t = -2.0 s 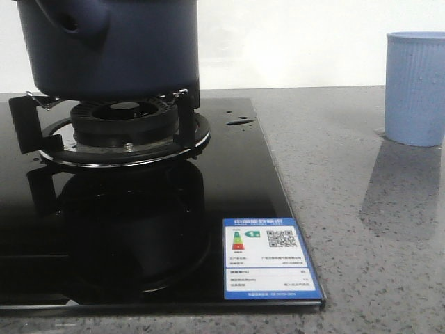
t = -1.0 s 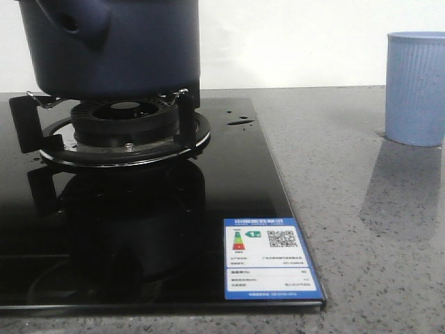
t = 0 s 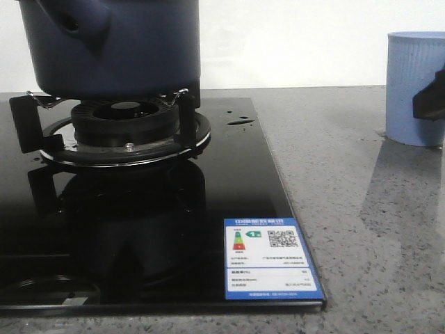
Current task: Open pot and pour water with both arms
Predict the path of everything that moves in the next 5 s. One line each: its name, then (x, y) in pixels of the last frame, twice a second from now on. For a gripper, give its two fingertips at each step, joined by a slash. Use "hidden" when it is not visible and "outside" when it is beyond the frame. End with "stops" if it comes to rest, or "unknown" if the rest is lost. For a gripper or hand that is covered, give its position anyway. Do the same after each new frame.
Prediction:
light blue ribbed cup: (417, 89) (416, 87) (414, 86) (414, 85) (415, 85) (415, 84) (415, 84) (419, 84) (419, 83) (418, 83) (406, 78)
right gripper: (414, 108)/(432, 89) (398, 108)/(418, 89) (382, 109)/(403, 89) (377, 107)/(399, 88) (376, 105)/(398, 87) (375, 102)/(396, 86) (374, 93)/(395, 82) (377, 88)/(399, 80) (378, 89)/(399, 80) stops

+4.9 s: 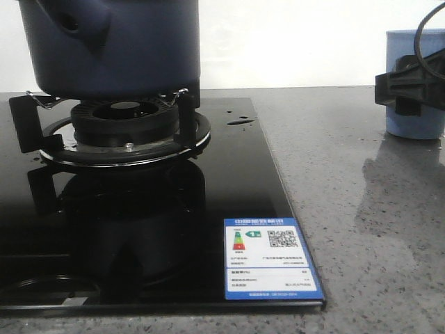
light blue ribbed cup: (416, 83) (366, 55) (316, 26) (266, 2) (249, 1) (254, 0) hidden hidden hidden hidden hidden

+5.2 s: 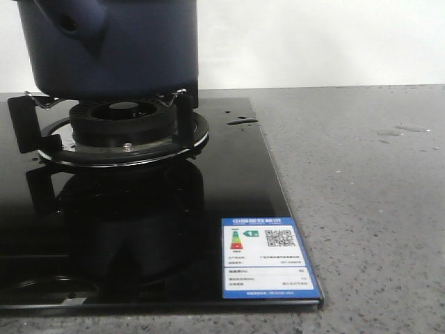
light blue ribbed cup: hidden hidden hidden hidden hidden hidden (423, 80) (420, 91) stops
right gripper: outside outside outside outside outside outside (392, 94)/(410, 82) (387, 103)/(405, 90) (387, 104)/(406, 90) (406, 108)/(421, 91) (436, 113)/(444, 94)

